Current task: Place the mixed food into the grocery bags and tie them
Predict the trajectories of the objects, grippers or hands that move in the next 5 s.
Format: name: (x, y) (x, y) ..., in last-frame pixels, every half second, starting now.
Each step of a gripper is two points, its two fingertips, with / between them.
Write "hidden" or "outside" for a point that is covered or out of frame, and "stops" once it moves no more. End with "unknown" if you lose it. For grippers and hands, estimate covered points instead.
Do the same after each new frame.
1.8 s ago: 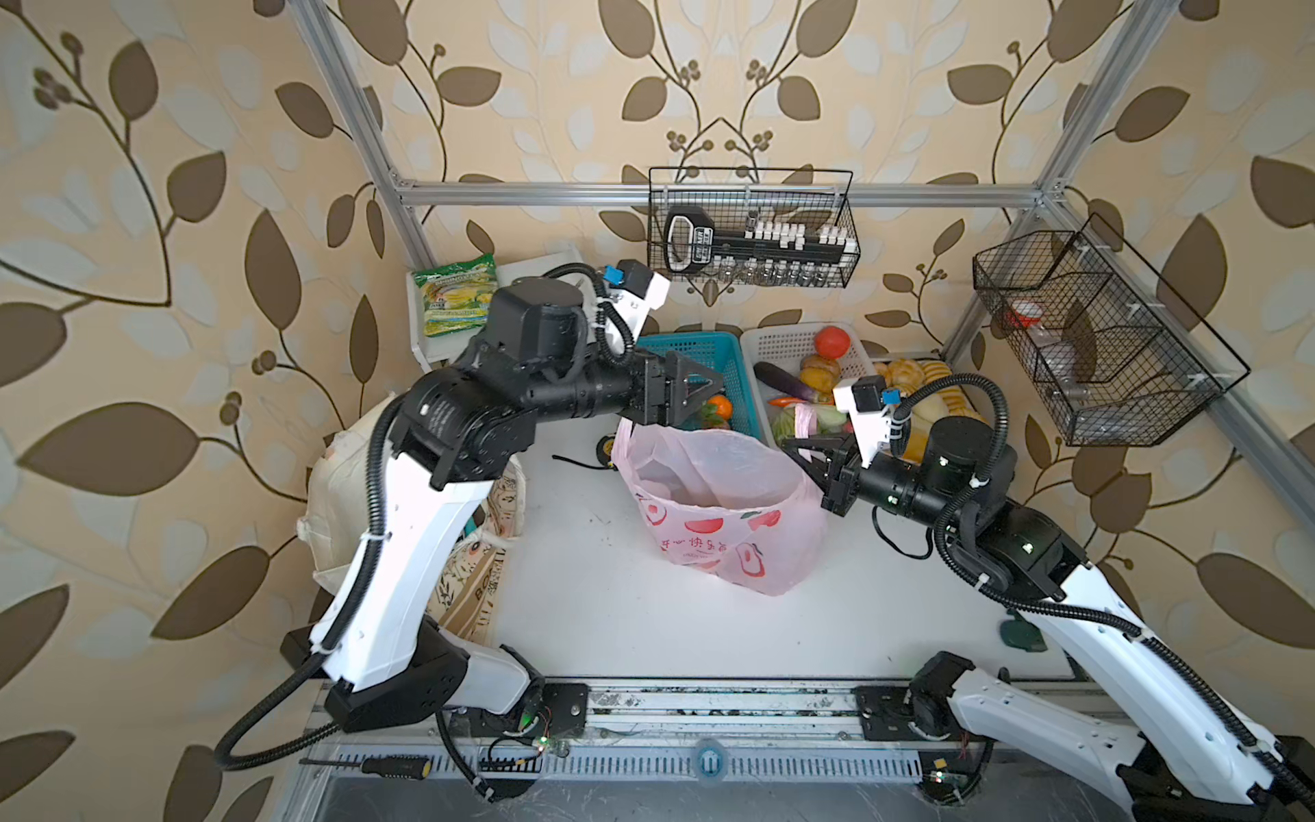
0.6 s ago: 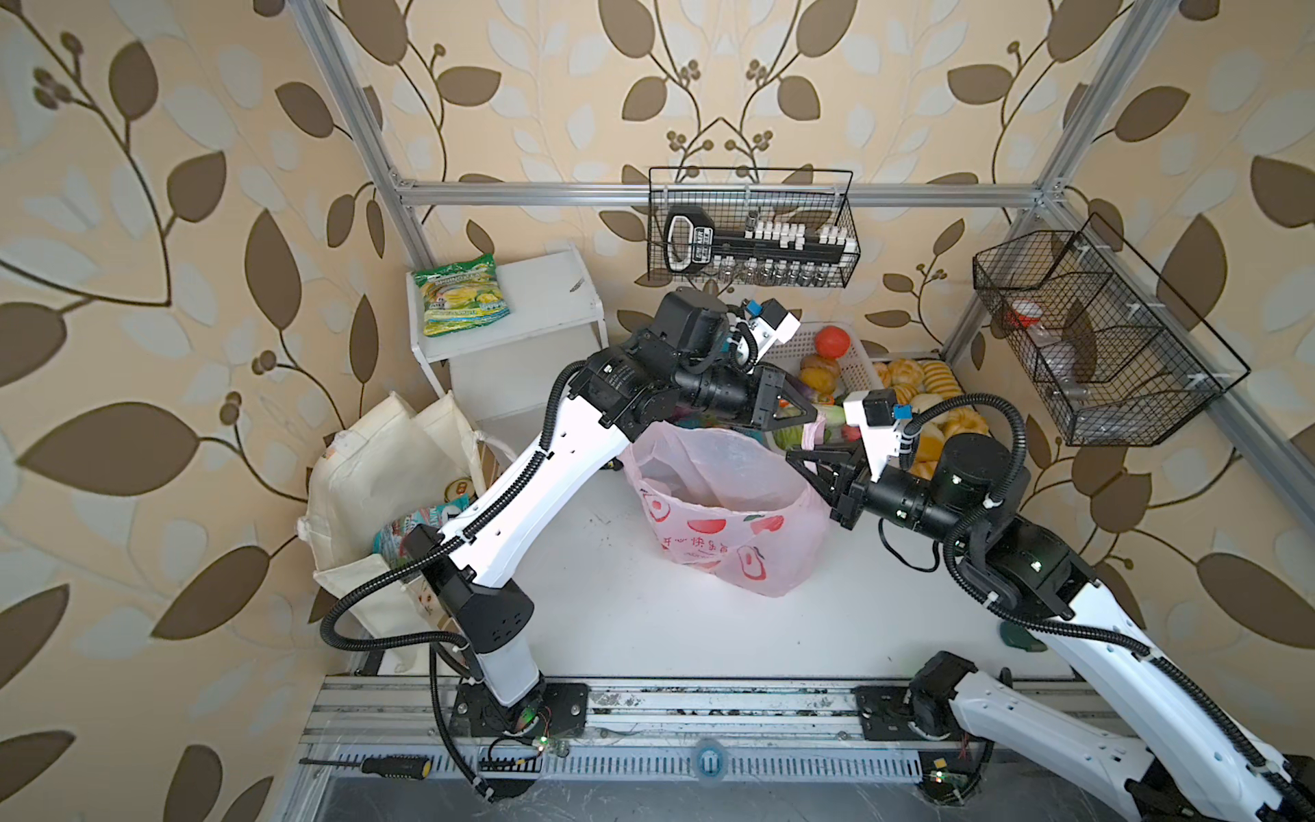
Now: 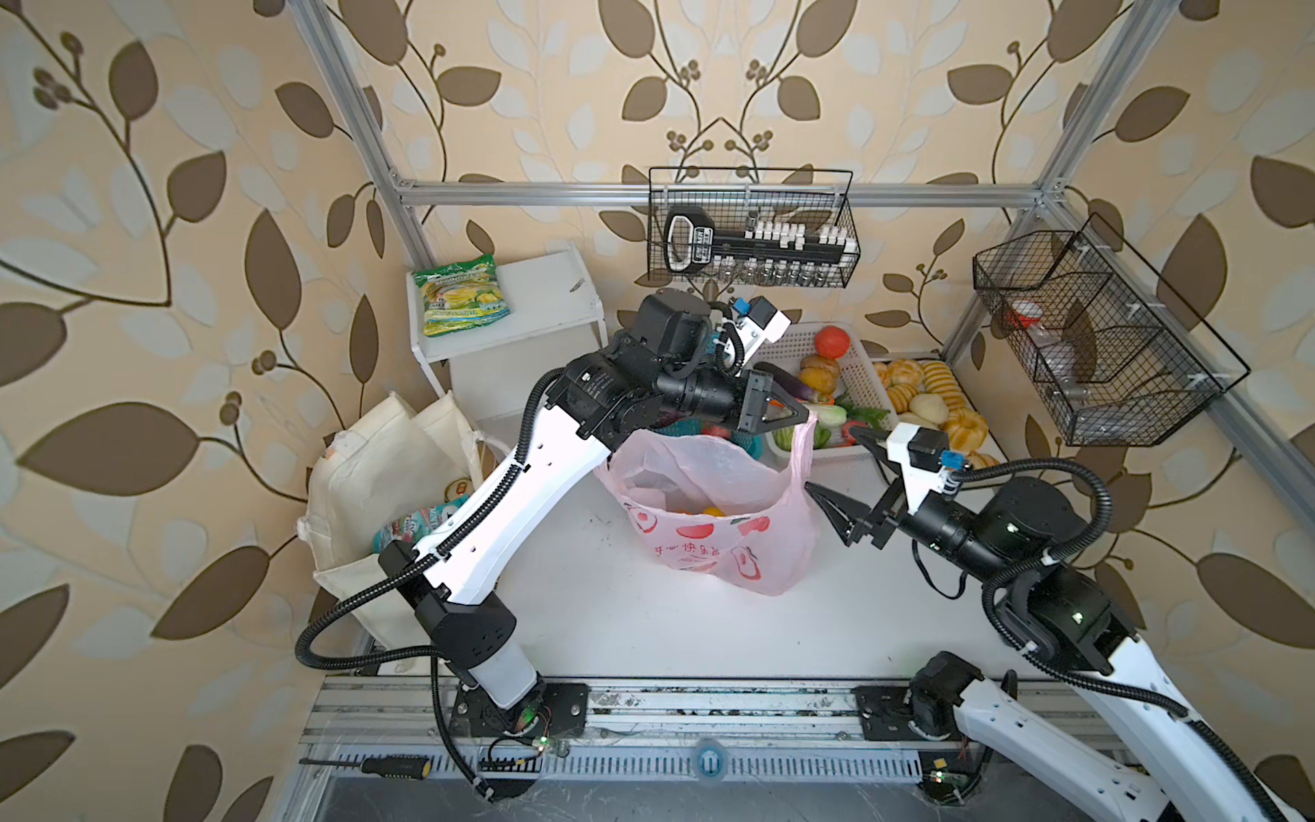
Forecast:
pink plastic grocery bag: (717, 510) (717, 510) (717, 510) (721, 510) (723, 518) (726, 518) (728, 518) (734, 533) (742, 558) (749, 576) (752, 569)
robot's left gripper: (806, 415)/(807, 416) (804, 417)/(805, 417) (804, 417)/(805, 417) (791, 411)/(804, 414) (621, 384)/(681, 403) (619, 436)/(659, 453) (630, 433)/(638, 436) (649, 434)/(650, 434) (747, 496)/(747, 497) (764, 489)/(764, 490) (782, 485)/(782, 487)
robot's right gripper: (808, 482)/(848, 432) (774, 470)/(793, 432) (772, 471)/(777, 455) (782, 462)/(782, 460) (784, 455)/(784, 455) (789, 449)/(789, 448) (789, 453)/(790, 452) (779, 455)/(780, 454) (733, 487)/(733, 486) (743, 503)/(745, 495) (776, 503)/(784, 479)

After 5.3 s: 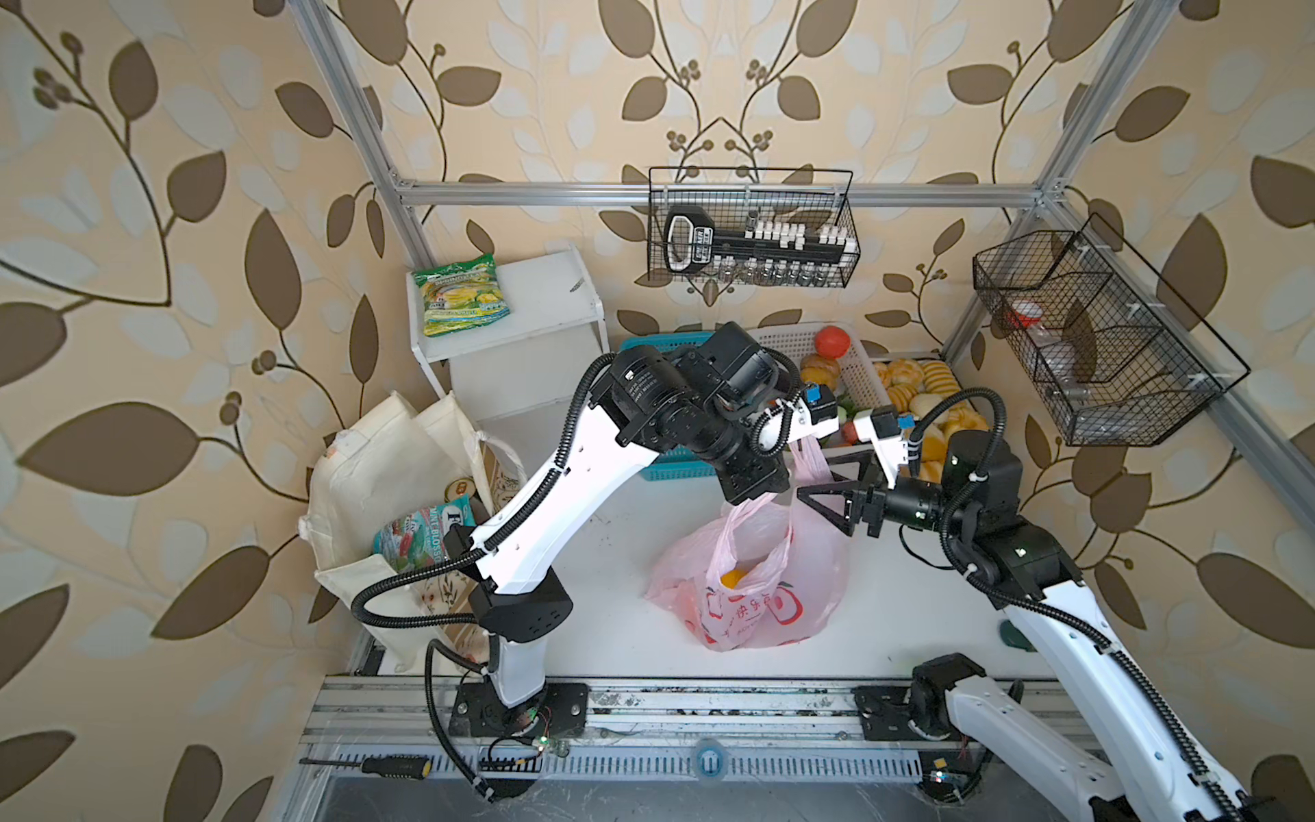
robot's left gripper: (784, 488)/(785, 489) (786, 490)/(787, 492) (787, 491)/(787, 492) (788, 489)/(788, 491) (800, 488)/(800, 489) (806, 476)/(806, 477) (810, 472)/(810, 473) (815, 461)/(815, 462) (823, 461)/(824, 462) (809, 430)/(826, 472) (714, 400)/(761, 430)
robot's right gripper: (799, 491)/(814, 467) (795, 491)/(823, 464) (778, 479)/(813, 454) (789, 474)/(790, 473) (765, 509)/(766, 504) (772, 533)/(776, 498) (757, 537)/(762, 494) (758, 515)/(764, 495) (759, 514)/(762, 502) (767, 505)/(767, 504) (773, 499)/(774, 498)

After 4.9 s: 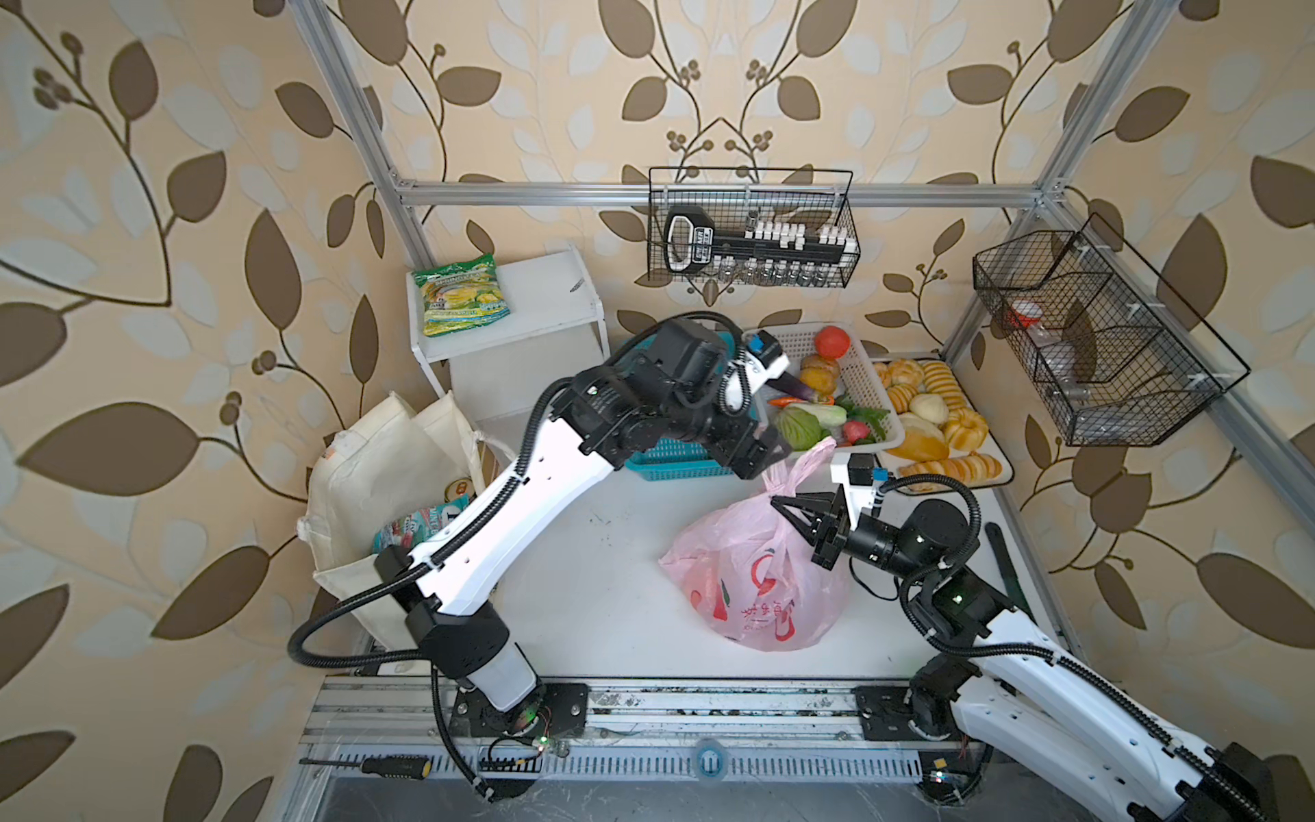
robot's left gripper: (743, 409)/(787, 450) (749, 432)/(779, 446) (764, 452)/(765, 452) (769, 446)/(769, 446) (746, 456)/(747, 456) (760, 468)/(761, 468) (764, 471)/(765, 471) (769, 467)/(770, 467) (761, 469)/(762, 469) (743, 463)/(744, 463) (742, 481)/(743, 481)
robot's right gripper: (773, 499)/(774, 498) (773, 499)/(774, 498) (770, 506)/(775, 496) (753, 502)/(759, 488) (767, 481)/(770, 477) (756, 495)/(762, 483) (748, 498)/(757, 482) (754, 483)/(762, 476) (777, 466)/(784, 463) (781, 470)/(785, 468) (775, 494)/(787, 481)

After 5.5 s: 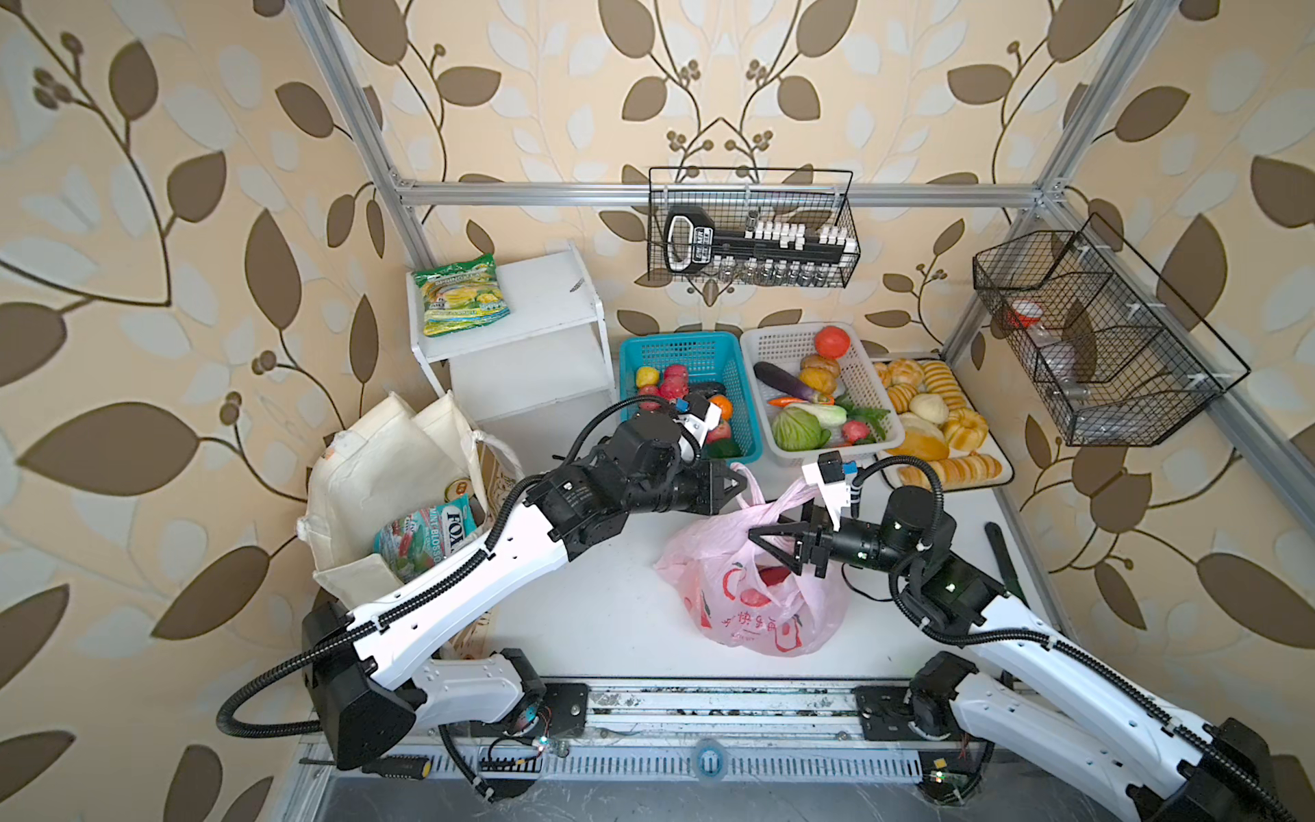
robot's left gripper: (744, 483)/(745, 483) (744, 483)/(745, 483) (734, 476)/(735, 476) (734, 491)/(735, 491) (739, 488)/(740, 488) (756, 485)/(757, 485) (757, 479)/(758, 479) (766, 480)/(767, 480) (775, 485)/(775, 485) (778, 489)/(779, 489) (785, 491)/(785, 491)
robot's right gripper: (751, 531)/(760, 508) (757, 505)/(758, 503) (771, 491)/(773, 490) (760, 515)/(771, 502) (743, 525)/(758, 497) (750, 492)/(763, 481) (763, 491)/(778, 480) (755, 528)/(766, 498) (758, 524)/(770, 483) (764, 515)/(782, 468) (758, 532)/(762, 495)

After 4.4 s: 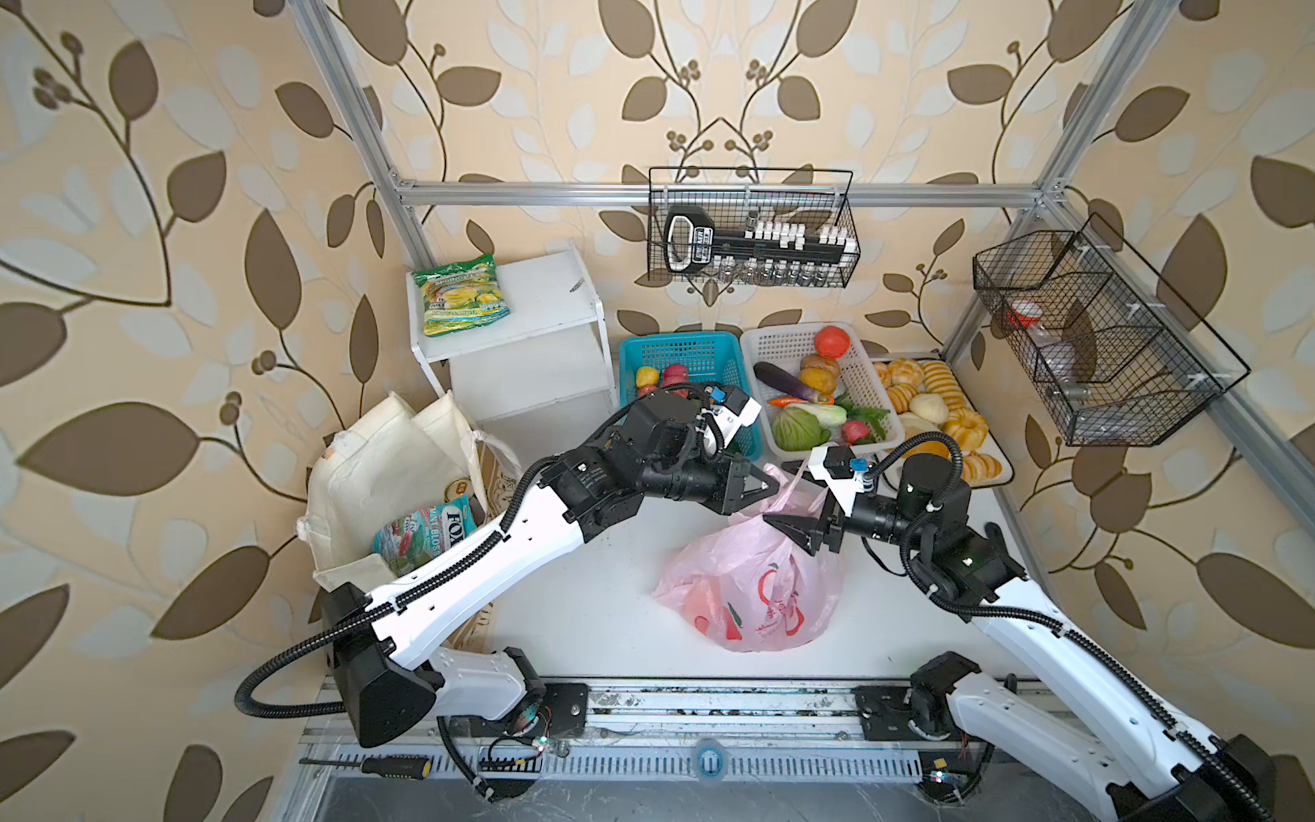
pink plastic grocery bag: (754, 573) (754, 575) (755, 570) (767, 547) (781, 536) (779, 536) (779, 536) (780, 541) (780, 545) stops
robot's left gripper: (777, 487)/(777, 488) (785, 490)/(786, 491) (782, 489)/(783, 489) (774, 470)/(774, 471) (761, 503)/(776, 506) (728, 427)/(769, 446) (762, 432)/(803, 439) (787, 429)/(788, 429) (779, 476)/(780, 476) (772, 487)/(772, 486) (773, 510)/(774, 510)
robot's right gripper: (765, 515)/(782, 468) (757, 535)/(764, 491) (762, 516)/(762, 510) (779, 470)/(780, 469) (801, 471)/(802, 471) (796, 475)/(797, 474) (793, 475)/(794, 474) (793, 476)/(794, 475) (793, 499)/(802, 491) (789, 515)/(803, 500) (796, 506)/(809, 498)

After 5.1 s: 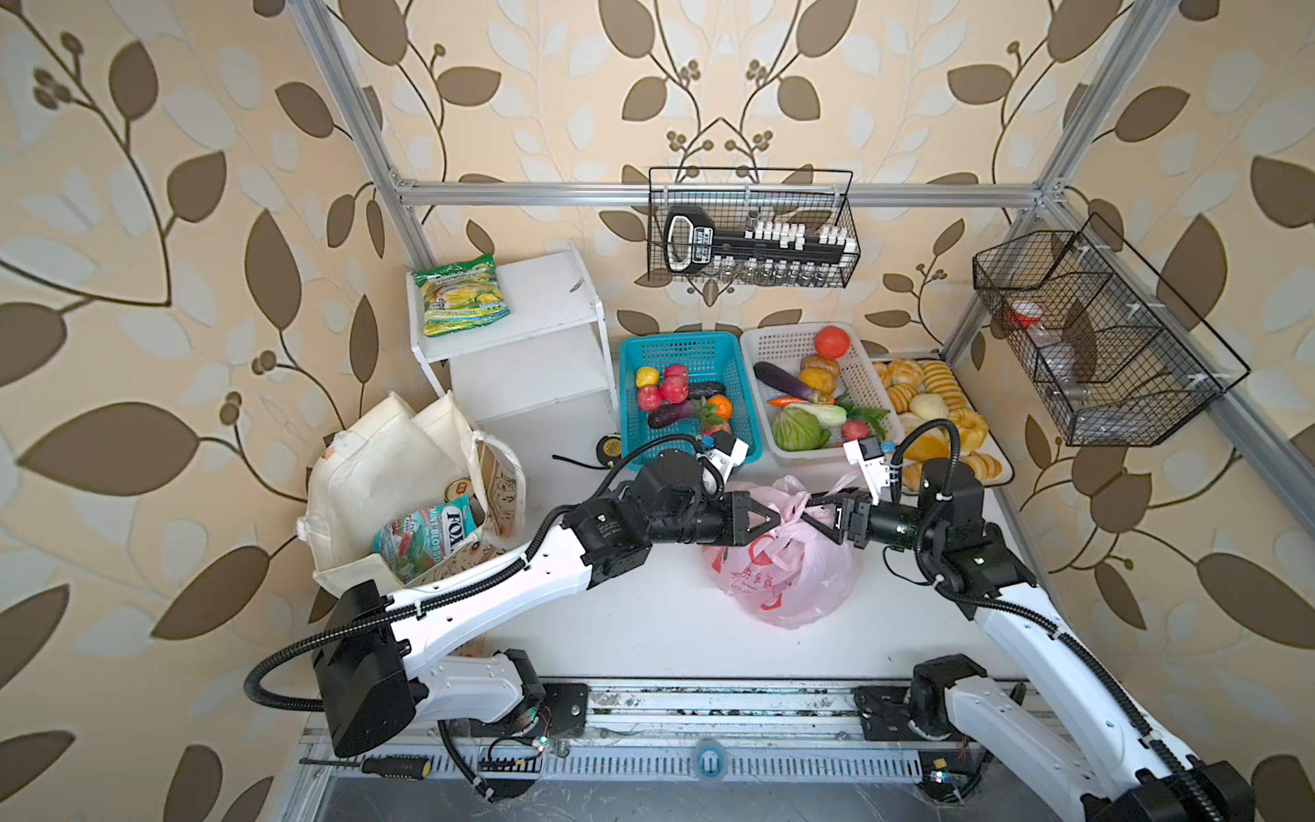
robot's left gripper: (776, 517)/(777, 517) (773, 525)/(774, 525) (773, 526)/(774, 526) (769, 540)/(769, 540) (778, 557)/(779, 557) (781, 555)/(782, 555) (780, 557)/(781, 557) (771, 564)/(793, 566) (738, 497)/(783, 536) (767, 496)/(790, 549) (773, 490)/(789, 550)
robot's right gripper: (794, 507)/(806, 500) (798, 512)/(808, 508) (791, 519)/(803, 516) (803, 494)/(811, 498) (810, 491)/(822, 498) (789, 535)/(810, 527) (784, 521)/(803, 516) stops

